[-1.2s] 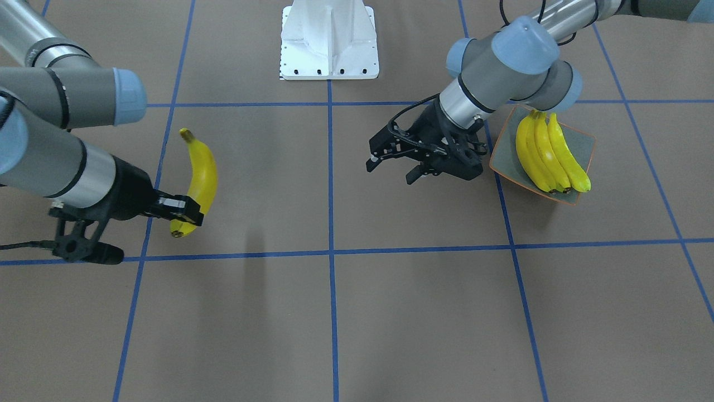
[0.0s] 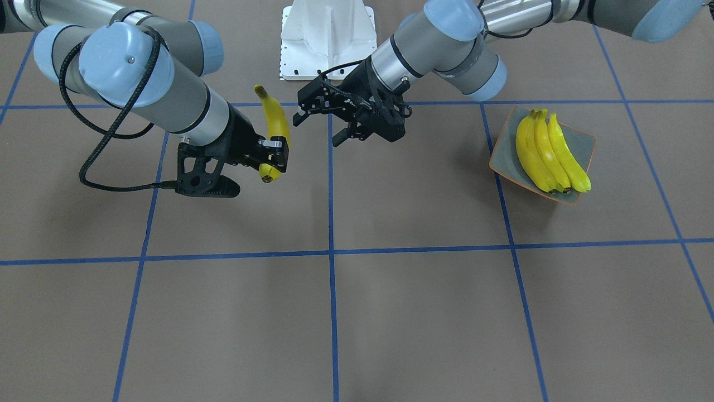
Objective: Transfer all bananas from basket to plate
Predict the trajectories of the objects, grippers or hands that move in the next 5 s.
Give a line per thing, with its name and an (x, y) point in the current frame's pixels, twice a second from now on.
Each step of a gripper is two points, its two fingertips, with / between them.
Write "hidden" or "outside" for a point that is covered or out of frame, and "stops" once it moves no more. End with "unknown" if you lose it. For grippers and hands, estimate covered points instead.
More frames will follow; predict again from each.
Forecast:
yellow banana: (276, 131) (279, 128) (283, 125) (287, 122) (287, 122) (288, 122) (308, 130) (347, 145) (386, 160) (428, 163) (472, 153)
robot's left gripper: (322, 141)/(285, 122) (306, 140)/(268, 121) (306, 143)/(269, 126) (301, 140)/(266, 124) (297, 137)/(266, 123) (289, 137)/(272, 129) (291, 137)/(274, 130) (304, 155)/(287, 150) (362, 179)/(346, 177) (444, 159)/(431, 159) (489, 149)/(477, 150)
robot's right gripper: (288, 166)/(268, 166) (294, 161)/(274, 162) (296, 157)/(276, 158) (295, 157)/(276, 158) (296, 156)/(276, 156) (297, 156)/(274, 157) (307, 150)/(264, 154) (295, 137)/(251, 143) (179, 174)/(139, 173) (123, 212)/(80, 210) (104, 223)/(59, 222)

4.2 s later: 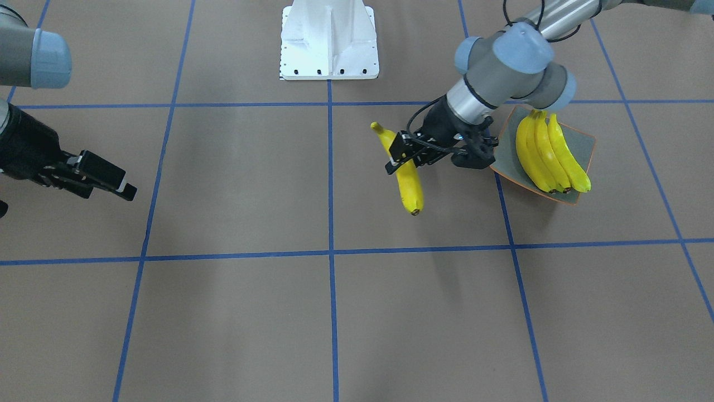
yellow banana: (405, 168) (449, 158) (494, 148) (510, 148) (520, 149) (521, 153) stops
robot's left gripper: (403, 173)/(389, 171) (470, 152)/(457, 152) (502, 147)/(490, 149) (518, 146)/(505, 147) (521, 148)/(507, 150) (531, 145)/(504, 148) (580, 156)/(551, 158) (690, 163)/(648, 162) outside outside outside
robot's right gripper: (134, 197)/(93, 195) (112, 220)/(68, 218) (103, 224)/(58, 223) (104, 224)/(58, 224) (104, 225)/(59, 224) (105, 226)/(59, 225) (68, 230)/(19, 231) outside outside outside outside

